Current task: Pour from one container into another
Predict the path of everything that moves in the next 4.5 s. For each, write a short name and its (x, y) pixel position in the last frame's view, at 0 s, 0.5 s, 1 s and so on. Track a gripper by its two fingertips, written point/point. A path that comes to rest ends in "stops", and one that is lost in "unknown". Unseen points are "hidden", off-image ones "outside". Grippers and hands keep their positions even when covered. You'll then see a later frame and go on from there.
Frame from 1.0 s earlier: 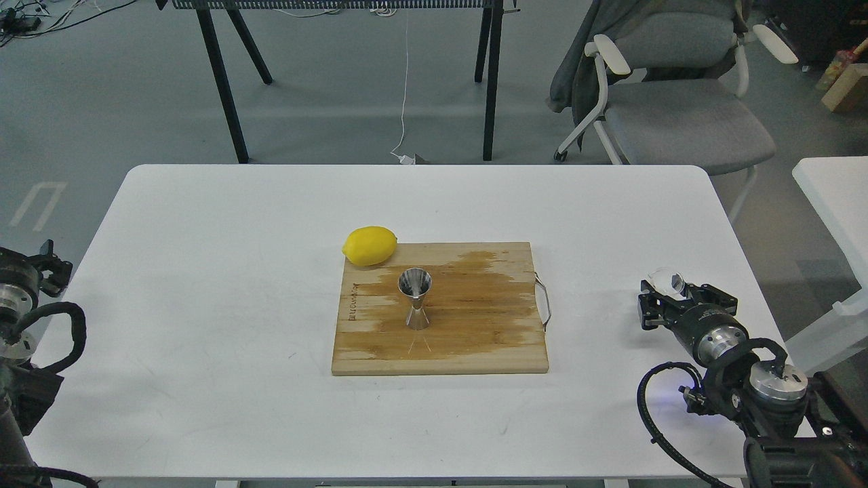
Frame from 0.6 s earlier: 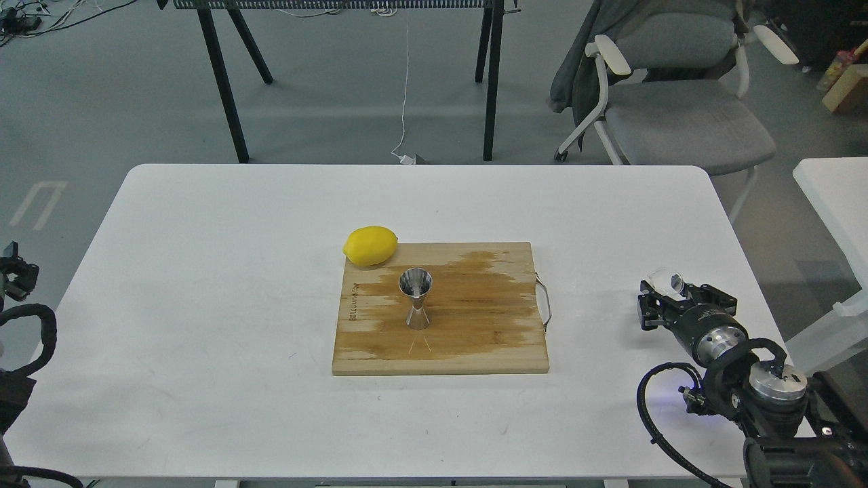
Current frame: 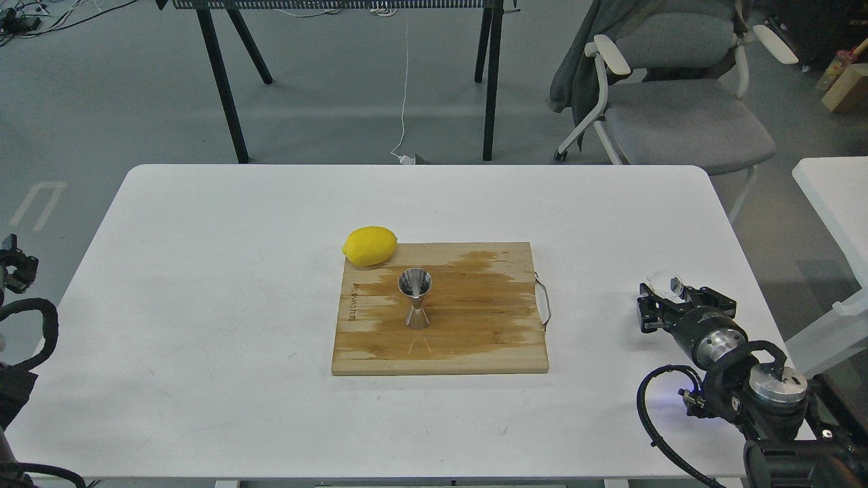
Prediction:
robot's left gripper: outside/(6, 238) outside/(10, 239) outside/(18, 240) outside/(21, 242) outside/(23, 242) (11, 213)/(73, 245) (60, 199)/(117, 232) (120, 169)/(171, 207) (161, 141)/(215, 175) unknown
robot's right gripper: (678, 282)/(645, 287) (681, 282)/(642, 287) (687, 282)/(638, 290) (685, 285)/(635, 292) (684, 284)/(635, 291) (683, 281)/(633, 289) (689, 268)/(638, 276) (710, 237)/(656, 251) (687, 171)/(633, 206) unknown

